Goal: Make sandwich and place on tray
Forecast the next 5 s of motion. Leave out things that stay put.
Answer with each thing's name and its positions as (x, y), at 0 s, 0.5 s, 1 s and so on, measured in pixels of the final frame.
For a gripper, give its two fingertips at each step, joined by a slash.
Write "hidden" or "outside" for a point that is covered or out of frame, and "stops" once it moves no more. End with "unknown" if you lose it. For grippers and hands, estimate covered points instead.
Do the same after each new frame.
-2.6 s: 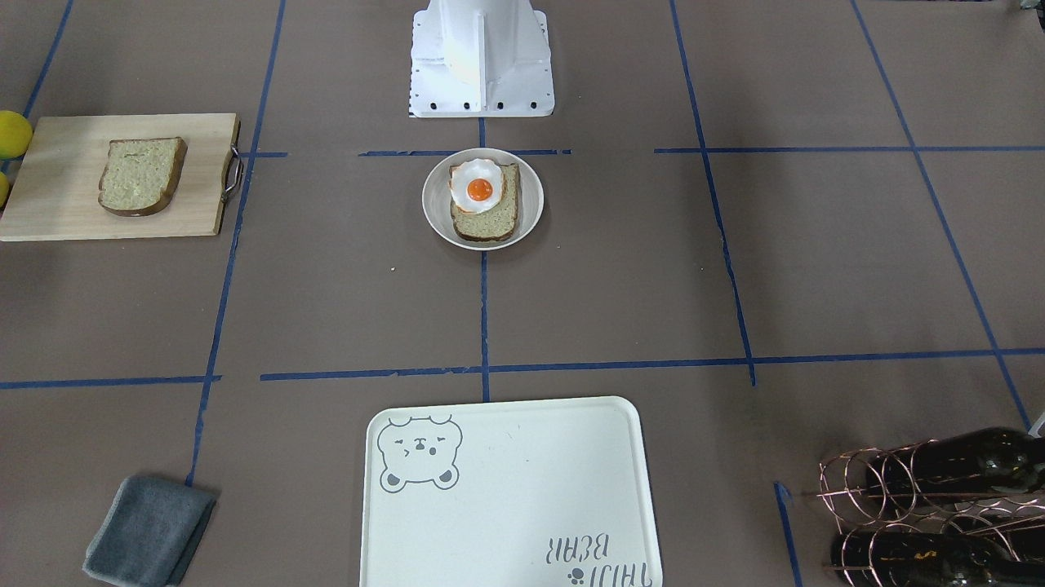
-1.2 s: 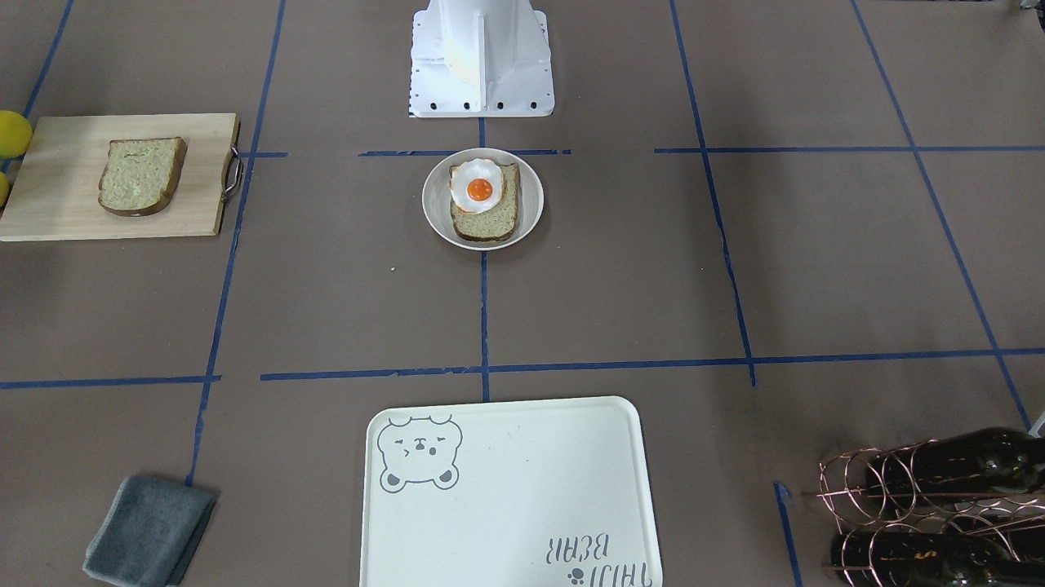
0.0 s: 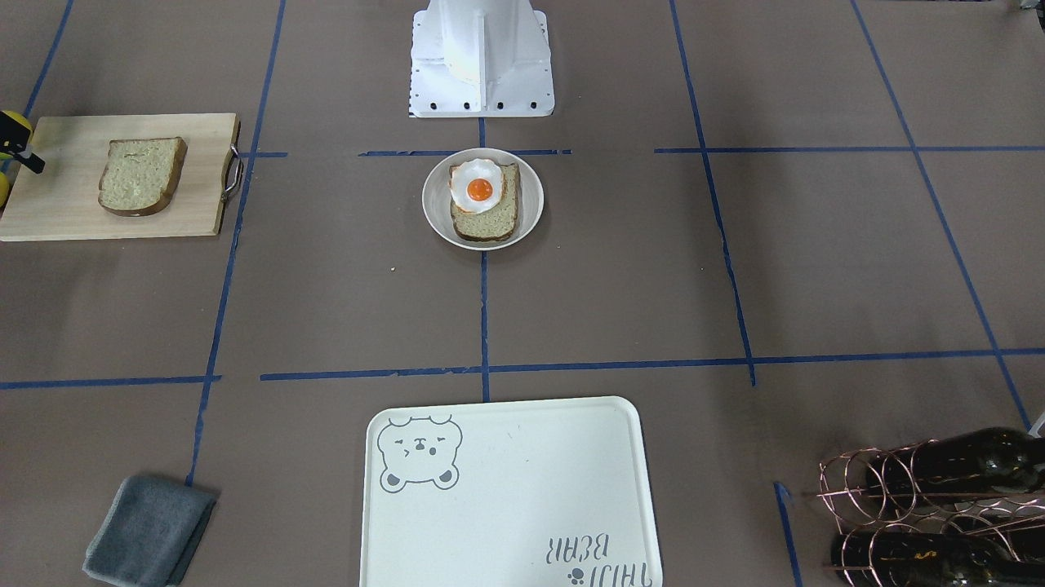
plain bread slice: (142, 174) (142, 174) (142, 174) (143, 174) (144, 174) (146, 174) (147, 174) (152, 170) (159, 164) (210, 172) (292, 190)
robot's right gripper: (65, 173)/(12, 186) (114, 180)/(68, 190) (122, 183)/(83, 191) (117, 187)/(89, 193) (112, 189)/(103, 191) (116, 188)/(105, 191) (118, 188)/(108, 190) (116, 187)/(113, 188) (124, 171)/(121, 172) (140, 168)/(138, 169) (230, 197)/(228, 198)

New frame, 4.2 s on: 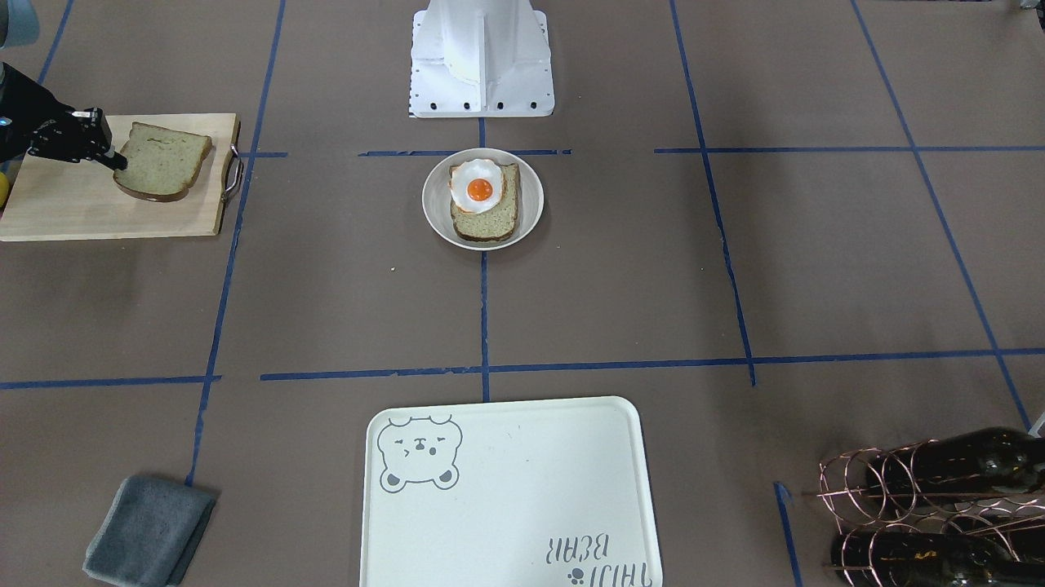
plain bread slice: (162, 161) (243, 179) (325, 195) (406, 191) (472, 188) (478, 192) (485, 196) stops
robot's right gripper: (126, 165)/(124, 166) (164, 180)/(162, 181) (294, 206)/(291, 207) (408, 207)/(406, 208) (447, 198)/(445, 199) (459, 199)/(457, 200) (457, 209)/(455, 210) (463, 206)/(431, 225) (418, 228)/(365, 246) (280, 283)/(217, 301) (41, 284)/outside

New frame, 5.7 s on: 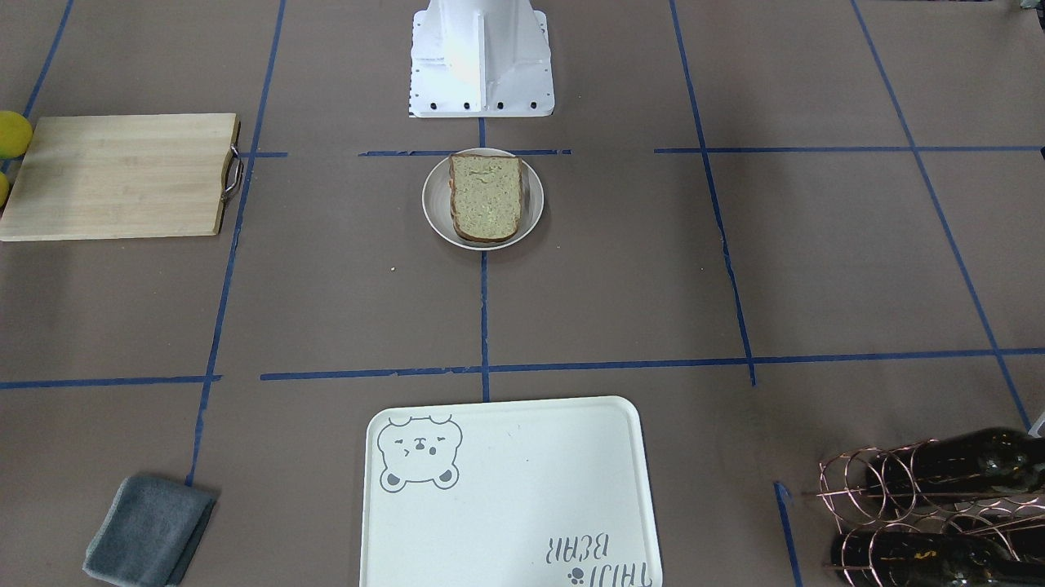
robot's left gripper: outside outside outside/(973, 221) (820, 207)/(760, 183) (635, 175)/(583, 159) (580, 203)/(534, 193) (559, 209)/(540, 205) (555, 210)/(537, 207) (545, 203)/(532, 200) (538, 200)/(534, 199) (535, 202)/(533, 201)

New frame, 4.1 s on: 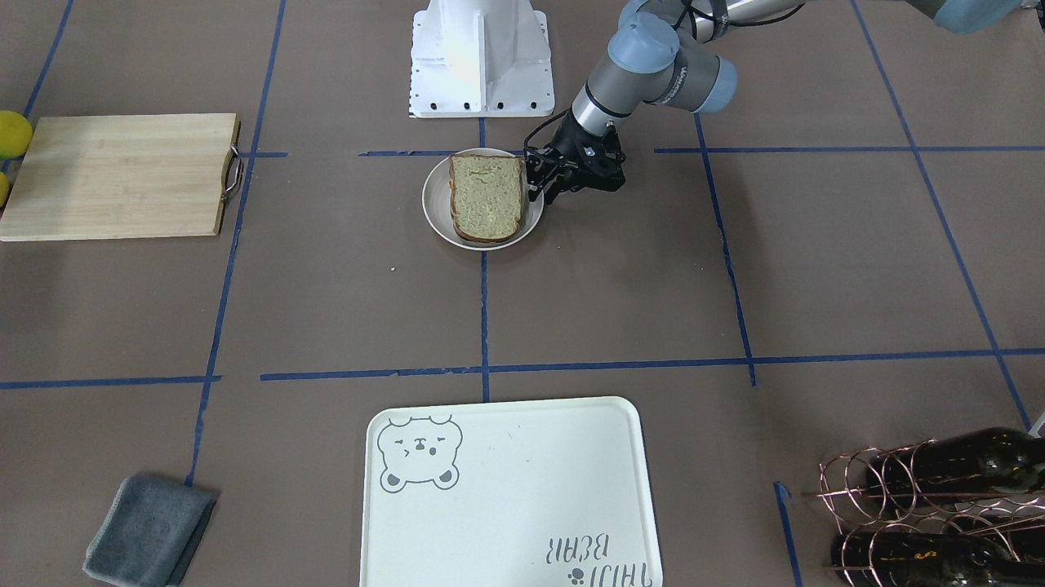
plain bread slice: (487, 197) (488, 204) (490, 212) (491, 246) (491, 345) (492, 436) (494, 493) (498, 499) (501, 505) stops
round white plate: (483, 199) (485, 206) (486, 213) (488, 246) (491, 340) (494, 428) (495, 482) (497, 486) stops
bread slice with fried egg: (485, 201) (487, 208) (490, 215) (492, 247) (493, 342) (493, 428) (494, 480) stops
robot's left gripper: (544, 202)/(532, 200) (536, 200)/(534, 199) (537, 205)/(535, 205) (560, 252)/(558, 252) (568, 353)/(566, 352) (552, 442)/(549, 442) (564, 479)/(560, 480) (586, 489)/(557, 490) (620, 481)/(551, 477) (721, 389)/(650, 374) (933, 318)/(851, 294)

